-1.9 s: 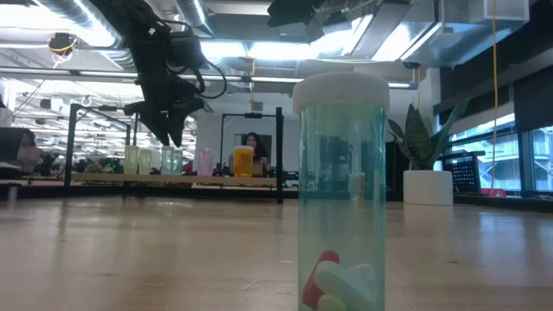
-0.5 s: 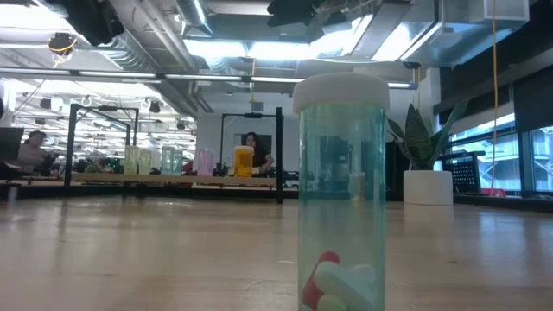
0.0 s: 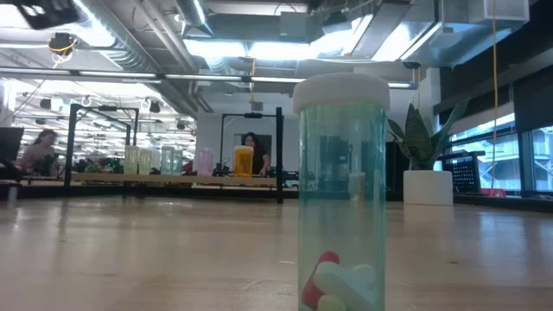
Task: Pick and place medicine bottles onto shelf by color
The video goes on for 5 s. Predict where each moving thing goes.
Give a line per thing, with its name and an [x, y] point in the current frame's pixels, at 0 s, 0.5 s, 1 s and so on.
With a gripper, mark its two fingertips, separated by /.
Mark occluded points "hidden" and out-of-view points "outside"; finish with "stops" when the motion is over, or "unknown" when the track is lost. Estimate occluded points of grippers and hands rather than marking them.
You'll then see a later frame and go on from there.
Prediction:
robot's left gripper: [28, 1]/outside outside outside outside outside outside outside outside outside outside outside

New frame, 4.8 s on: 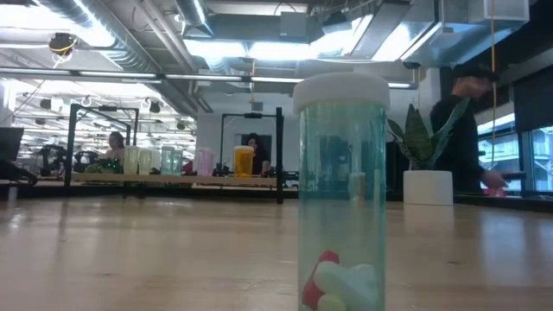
orange pill bottle with white cap: hidden hidden hidden hidden hidden hidden [216, 100] [246, 134] [258, 158] [264, 168] [264, 173]
robot's left gripper: outside outside outside outside [18, 62]/outside [145, 96]/[139, 84] [225, 113]/[223, 105] [243, 153]/[242, 150] [258, 171]/[258, 169] [262, 179]/[263, 178] [264, 181]/[265, 181]

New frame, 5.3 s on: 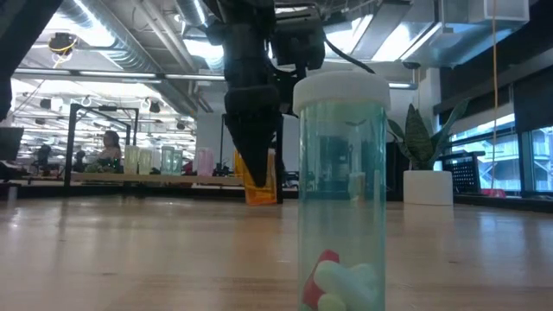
robot's left gripper: [260, 185]/[261, 185] [258, 197]/[258, 197] [257, 190]/[259, 190] [260, 137]/[263, 129] [220, 59]/[227, 39] outside outside [241, 24]/outside [253, 93]/[244, 78] [205, 44]/[197, 21] [193, 14]/outside
robot's right gripper: outside outside outside outside outside outside outside outside outside outside [276, 23]/[268, 38]

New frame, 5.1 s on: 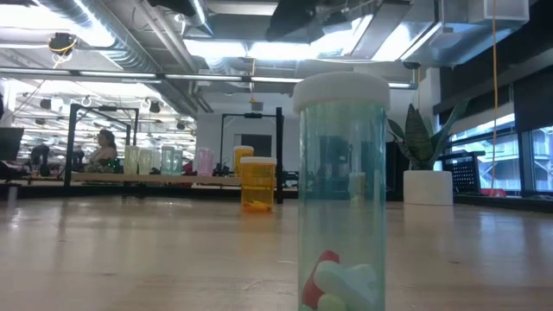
orange pill bottle with white cap: [257, 185] [257, 185] [257, 185] [257, 185] [257, 185] [257, 185] [257, 185] [256, 179] [249, 151] [235, 95] [241, 96]
robot's right gripper: [273, 25]/[267, 40] [264, 78]/[257, 92] [258, 76]/[254, 91] [255, 73]/[251, 94] [260, 119]/[255, 132] [257, 156]/[255, 161] [253, 179]/[252, 178] [251, 182]/[251, 181] [246, 158]/[248, 161] [222, 75]/[230, 85] [234, 89]/[242, 95]

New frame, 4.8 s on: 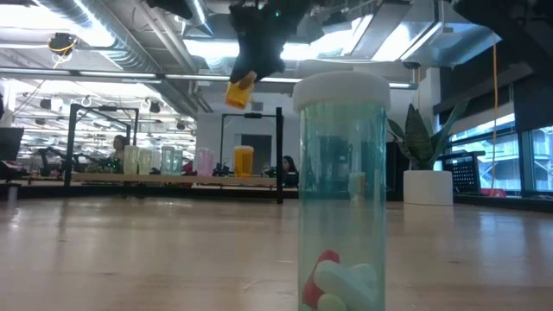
orange pill bottle with white cap: [240, 89] [241, 111] [237, 130] [238, 152] [239, 157] stops
robot's left gripper: [190, 17]/outside [192, 21]/outside stops
robot's right gripper: [231, 82]/[239, 88] [232, 107]/[239, 110] [229, 127]/[234, 128] [231, 147]/[236, 146] [234, 154]/[238, 153] [235, 155]/[240, 152] [231, 144]/[237, 142] [234, 121]/[235, 128] [234, 154]/[237, 156] stops

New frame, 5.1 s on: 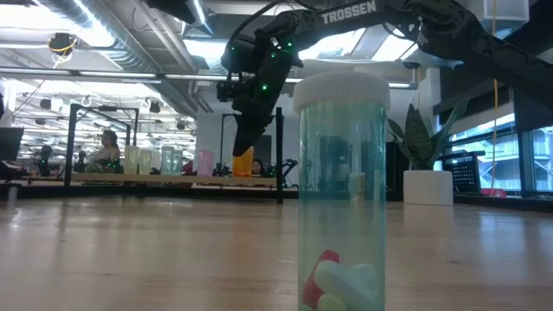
robot's left gripper: [193, 22]/[189, 1] [193, 22]/[189, 1] [193, 22]/[189, 1] [193, 22]/[189, 1] [193, 22]/[189, 1] [193, 22]/[189, 1] [188, 7]/outside outside outside outside [342, 32]/outside
robot's right gripper: [234, 155]/[238, 155] [231, 154]/[235, 153] [235, 164]/[239, 163] [238, 165]/[241, 164] [237, 118]/[239, 124] [269, 33]/[271, 41] outside outside outside outside outside

